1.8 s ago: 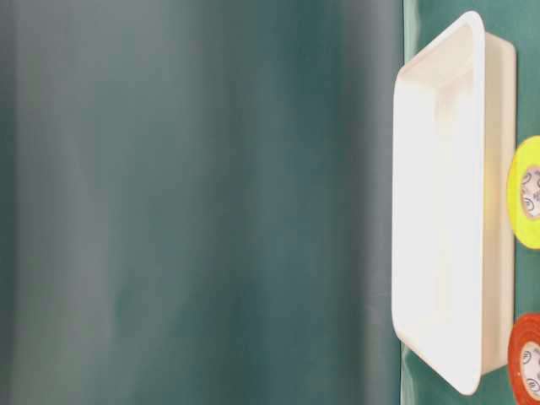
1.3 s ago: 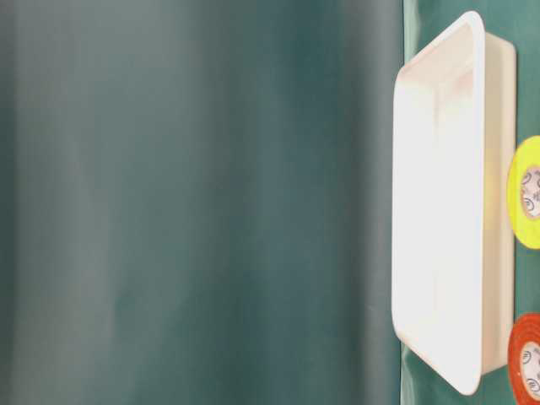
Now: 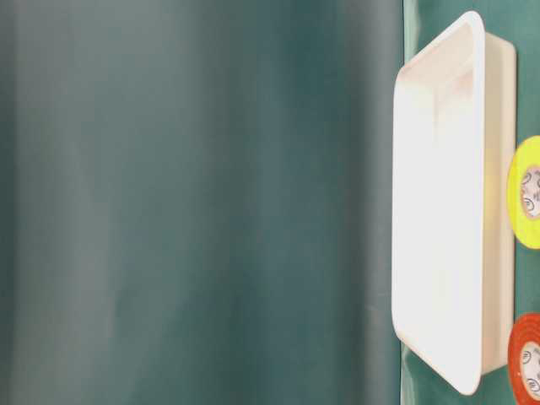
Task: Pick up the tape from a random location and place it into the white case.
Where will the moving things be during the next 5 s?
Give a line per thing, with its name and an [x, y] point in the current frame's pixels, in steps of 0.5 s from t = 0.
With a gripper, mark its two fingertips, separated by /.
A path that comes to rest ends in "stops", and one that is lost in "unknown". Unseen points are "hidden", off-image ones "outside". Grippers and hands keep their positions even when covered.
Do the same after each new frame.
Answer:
left gripper: outside outside [92, 206]/[130, 196] [95, 28]/[132, 54] [157, 16]/[184, 38] [219, 4]/[237, 23] [251, 0]/[265, 19] [267, 0]/[279, 23] [295, 0]/[304, 21] [420, 10]/[414, 24] [538, 25]/[519, 32]

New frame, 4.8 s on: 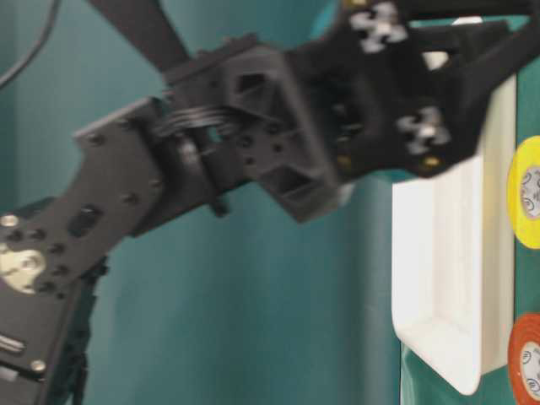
black tape roll: hidden hidden hidden hidden hidden hidden [343, 76] [229, 68] [156, 72] [156, 73] [180, 102]
left gripper: [538, 25]/[519, 32] outside outside outside outside outside [376, 63]/[361, 70] [254, 57]/[239, 63] [169, 59]/[164, 68] [169, 59]/[164, 68] [193, 90]/[187, 96]

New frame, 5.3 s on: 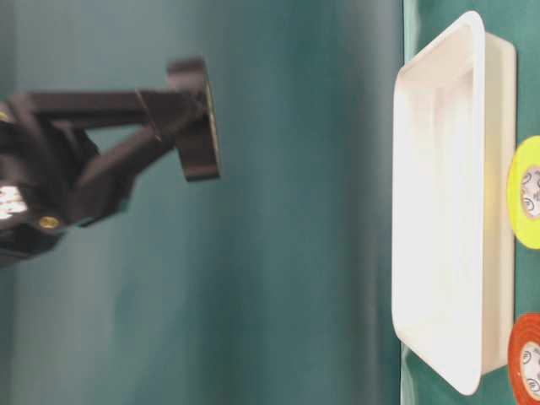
black tape roll: [194, 119] [226, 204] [240, 226] [240, 226] [240, 226] [240, 225] [285, 224] [388, 224] [436, 222] [443, 216] [450, 215]
left gripper: [207, 108]/[201, 112] [237, 189]/[231, 191] [251, 210]/[246, 212] [251, 210]/[246, 212] [251, 210]/[246, 212] [252, 209]/[246, 211] [297, 208]/[291, 210] [405, 208]/[398, 210] [457, 206]/[448, 208] [458, 196]/[441, 211] [445, 190]/[422, 215]

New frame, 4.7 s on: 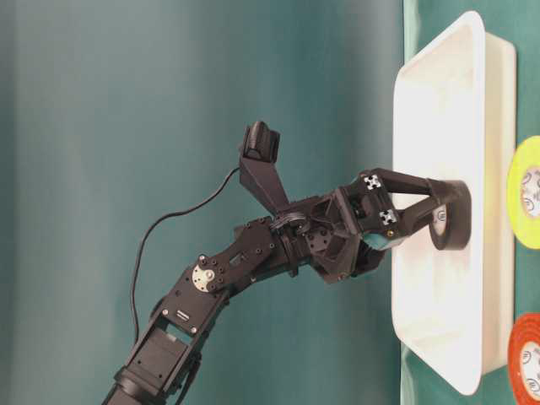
left gripper: [461, 192]/[439, 214] [436, 189]/[412, 216] [321, 189]/[310, 214] [314, 183]/[306, 194] [324, 184]/[318, 176] [253, 261]/[247, 253] [177, 339]/[172, 332] outside outside outside outside

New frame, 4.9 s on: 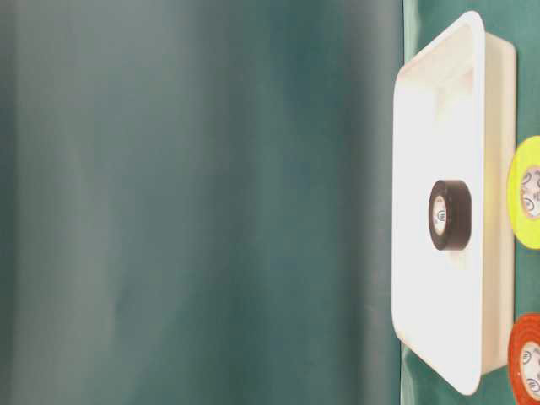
right gripper: outside outside outside [186, 150]/[198, 134] [204, 236]/[197, 239] [273, 210]/[257, 216] [326, 181]/[303, 191] [326, 181]/[303, 192] [331, 185]/[308, 195] [429, 182]/[400, 192] [522, 177]/[508, 188]

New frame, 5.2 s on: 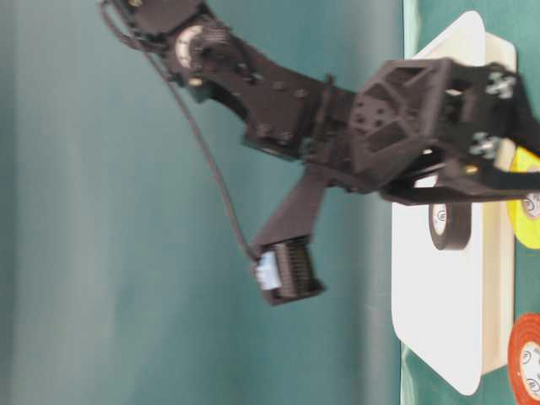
yellow tape roll: [528, 192] [528, 192] [528, 192] [519, 192] [504, 194] [412, 201] [310, 192] [268, 184] stops
right gripper: [538, 175]/[538, 187] [538, 175]/[538, 186] [538, 180]/[538, 188] [534, 183]/[529, 189] [525, 187]/[511, 192] [439, 196]/[418, 201] [326, 186]/[308, 191] [281, 178]/[265, 183] [281, 176]/[265, 182] stops

